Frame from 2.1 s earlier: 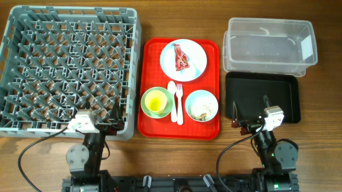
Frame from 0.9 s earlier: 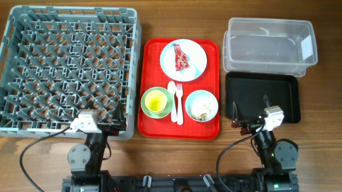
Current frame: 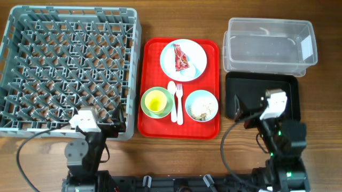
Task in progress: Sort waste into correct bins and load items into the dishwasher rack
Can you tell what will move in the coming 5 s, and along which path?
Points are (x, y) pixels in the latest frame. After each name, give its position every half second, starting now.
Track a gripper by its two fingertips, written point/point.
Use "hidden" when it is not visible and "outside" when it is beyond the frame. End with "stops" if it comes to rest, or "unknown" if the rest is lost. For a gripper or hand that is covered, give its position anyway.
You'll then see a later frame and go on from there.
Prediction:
red wrapper: (181, 58) (181, 58) (181, 58) (181, 58) (180, 59) (180, 57) (211, 18) (253, 50) stops
crumpled white napkin: (187, 69) (187, 69) (187, 69) (187, 69) (187, 69) (187, 69) (187, 69) (187, 69) (187, 69) (187, 69) (207, 49)
robot's left gripper: (93, 104)/(120, 103) (89, 98)/(116, 93) stops
robot's right gripper: (236, 95)/(265, 90) (228, 78)/(254, 73) (202, 60)/(230, 51) (169, 50)/(192, 44) (172, 59)/(187, 57) (181, 62)/(181, 62) (227, 30)/(227, 30) (263, 35)/(270, 43) (209, 39)/(229, 37) (184, 68)/(200, 63) (194, 70)/(194, 69)

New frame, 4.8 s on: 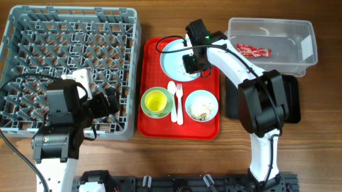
crumpled white napkin: (187, 69) (229, 25) (254, 49) (259, 57) stops
light blue bowl: (201, 106) (201, 106) (201, 106) (201, 106) (201, 106) (201, 106) (206, 104) (230, 97) (242, 92) (249, 86) (256, 80)
rice and food scraps: (200, 111) (200, 111) (200, 111) (200, 111) (200, 111) (200, 111) (206, 109) (232, 102) (247, 100) (248, 99) (250, 99)
robot's right gripper: (191, 69)/(193, 69) (232, 32)/(233, 32) (254, 34)/(275, 45) (239, 66)/(263, 70) (181, 98)/(200, 91) (181, 110)/(188, 108) (189, 106)/(190, 106) (227, 77)/(227, 77) (239, 83)/(239, 83) (255, 73)/(255, 73) (271, 67)/(271, 67)

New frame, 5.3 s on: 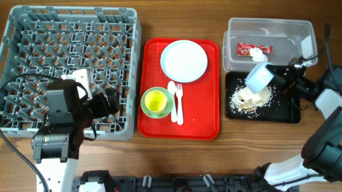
light blue bowl: (260, 77) (233, 70) (217, 61) (199, 56) (183, 57) stops
yellow cup: (156, 101) (156, 101) (156, 101) (156, 101) (156, 101) (156, 101) (158, 99) (159, 98) (182, 74) (186, 65) (178, 66)
robot's left gripper: (90, 97)/(117, 92) (90, 97)/(117, 92) (90, 97)/(117, 92) (90, 97)/(117, 92) (90, 97)/(117, 92) (90, 97)/(117, 92) (90, 97)/(117, 92) (90, 97)/(117, 92) (91, 94)/(118, 89) (125, 76)/(143, 75) (162, 66)/(167, 77)
robot's right gripper: (266, 67)/(266, 67) (231, 62)/(231, 62) (207, 65)/(207, 65) (192, 62)/(192, 62) (178, 64)/(179, 63) (176, 69)/(187, 64) (163, 93)/(173, 89) (167, 102)/(167, 102) (194, 68)/(194, 68) (198, 69)/(198, 69) (188, 66)/(188, 66)

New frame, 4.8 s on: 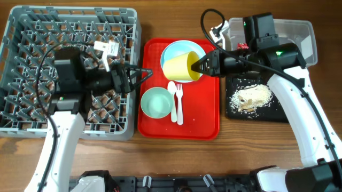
yellow cup: (182, 67) (177, 65) (176, 66) (178, 65) (169, 59) (141, 65) (99, 83) (80, 95) (84, 100) stops
robot's left gripper: (144, 67)/(152, 72) (168, 65)/(172, 78) (175, 63)/(178, 77) (177, 65)/(180, 74) (174, 63)/(177, 70) (145, 61)/(151, 61) (89, 87)/(101, 80) (72, 110)/(85, 100) (68, 110)/(91, 93) (84, 90)/(108, 77) (150, 87)/(175, 90)
robot's right gripper: (192, 67)/(192, 67) (186, 67)/(186, 67) (186, 67)/(186, 67) (186, 67)/(186, 67) (185, 67)/(187, 67) (195, 66)/(206, 68) (226, 75)/(243, 77) (237, 75)/(253, 78) (237, 76)/(253, 80) (237, 77)/(253, 80) (242, 79)/(261, 84)

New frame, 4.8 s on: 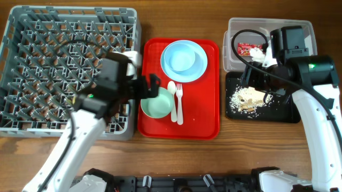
green bowl: (157, 102) (157, 102) (157, 101) (152, 95) (129, 79) (106, 63) (87, 53) (82, 62) (81, 65) stops
robot's left gripper: (135, 82)/(161, 82) (171, 101)/(181, 103) (172, 104)/(176, 105) (176, 95)/(176, 95) (126, 47)/(126, 47) (100, 42)/(100, 42) (86, 54)/(87, 52) (68, 79)/(72, 60) (97, 52)/(118, 44) (184, 41)/(207, 52) (186, 62)/(198, 67)
robot's right gripper: (242, 79)/(260, 84) (242, 79)/(262, 84) (242, 79)/(262, 84) (242, 79)/(262, 85) (242, 79)/(262, 85) (243, 80)/(262, 85) (243, 80)/(262, 85) (243, 80)/(262, 85) (247, 79)/(268, 88) (254, 79)/(277, 91) (254, 80)/(277, 91)

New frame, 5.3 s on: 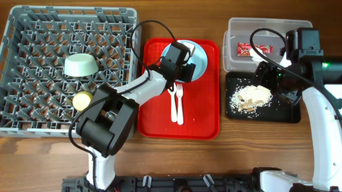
light blue bowl: (180, 58) (174, 58) (147, 46) (117, 37) (110, 47) (101, 54) stops
robot's left gripper: (182, 64)/(194, 69) (187, 62)/(187, 62) (171, 36)/(171, 36) (121, 33)/(121, 33) (106, 38)/(106, 38) (81, 47)/(85, 35) (97, 51)/(111, 38) (152, 82)/(179, 78) (158, 96)/(178, 92) (158, 98)/(174, 95) (163, 99)/(168, 98)

